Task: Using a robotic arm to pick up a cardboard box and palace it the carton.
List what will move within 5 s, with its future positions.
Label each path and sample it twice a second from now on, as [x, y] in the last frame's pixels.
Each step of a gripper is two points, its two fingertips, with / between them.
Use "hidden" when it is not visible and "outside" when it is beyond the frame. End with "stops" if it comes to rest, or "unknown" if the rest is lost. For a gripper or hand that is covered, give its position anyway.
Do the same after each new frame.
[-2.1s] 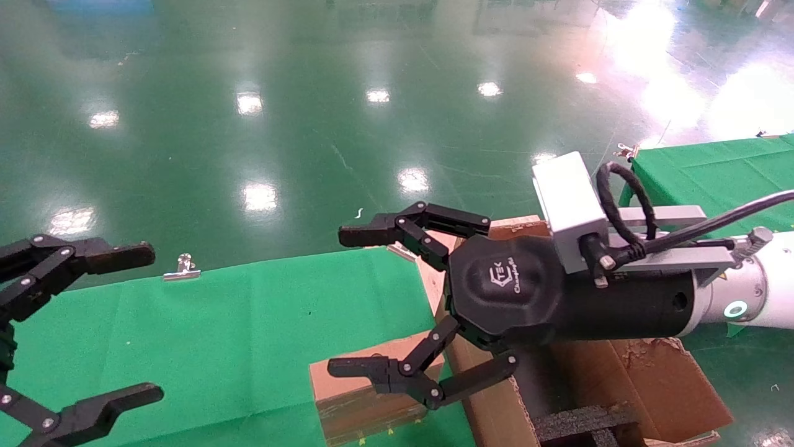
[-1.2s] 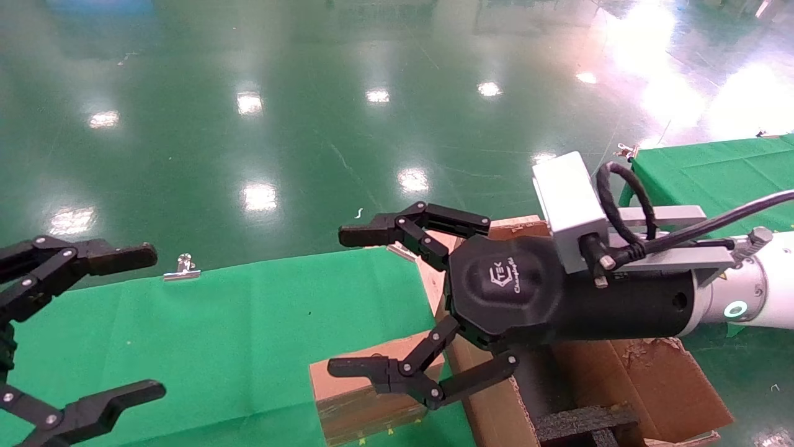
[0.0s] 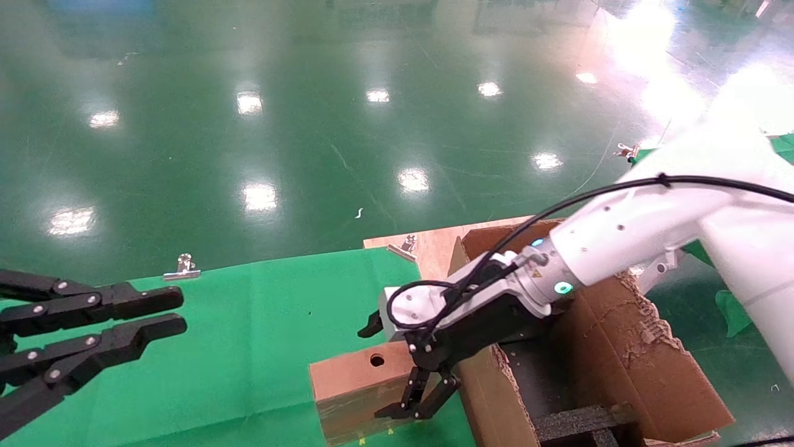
small brown cardboard box: [376, 389] [376, 389] [376, 389] [376, 389] [368, 343] [359, 298] [376, 256] [409, 218] [518, 207] [614, 240] [623, 253]
robot's left gripper: [121, 334]/[118, 303] [122, 322]/[121, 314] [122, 324]/[121, 312] [119, 343]/[115, 296] [106, 373]/[98, 276] [95, 389]/[87, 268] stops
robot's right gripper: [378, 400]/[364, 337] [394, 394]/[372, 339] [393, 394]/[370, 341] [389, 391]/[370, 348] [380, 381]/[371, 360] [366, 313]/[361, 300] [367, 218]/[363, 207] [405, 189]/[403, 177] [532, 178]/[532, 167] [628, 217]/[629, 207] [641, 227]/[642, 218]

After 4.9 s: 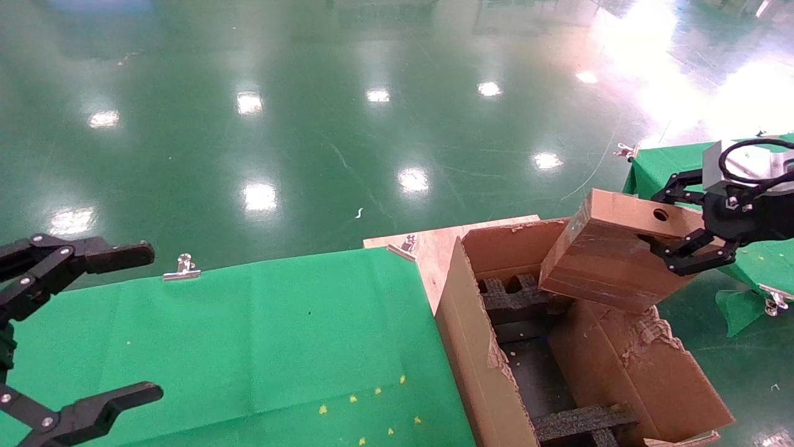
small brown cardboard box: [624, 250] [620, 269] [621, 291] [635, 316] [631, 309] [632, 300] [626, 312] [616, 321] [603, 329] [595, 339] [592, 343]
robot's right gripper: [642, 227]/[643, 218] [630, 231]/[633, 224] [634, 261]/[639, 257] [645, 280]/[650, 278] [646, 272]/[651, 270] [642, 271]/[648, 269] [632, 285]/[639, 283] [619, 297]/[625, 295] [603, 307]/[609, 306] [589, 321]/[595, 320] [584, 334]/[589, 332]

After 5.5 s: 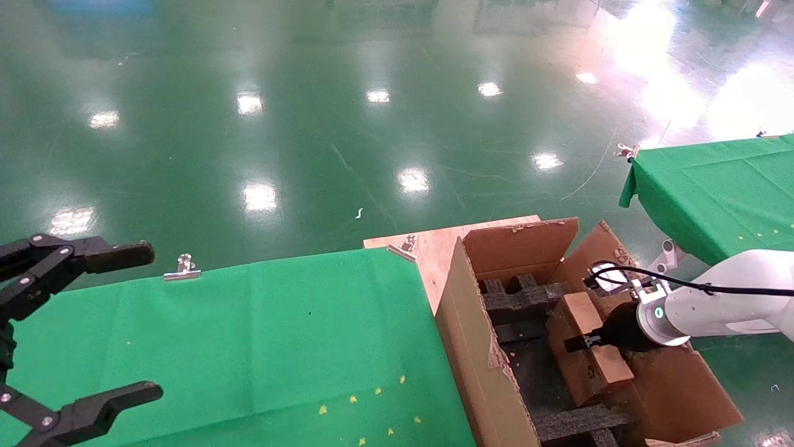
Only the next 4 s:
small brown cardboard box: [589, 348] [582, 354] [576, 361] stops
robot's right gripper: [581, 338]/[587, 337] [578, 331]/[591, 327] [557, 291]/[584, 284] [515, 207]/[552, 198] [497, 177]/[535, 169] [445, 209]/[479, 195] [385, 244]/[414, 217] [346, 278]/[367, 229] [341, 325]/[349, 237]

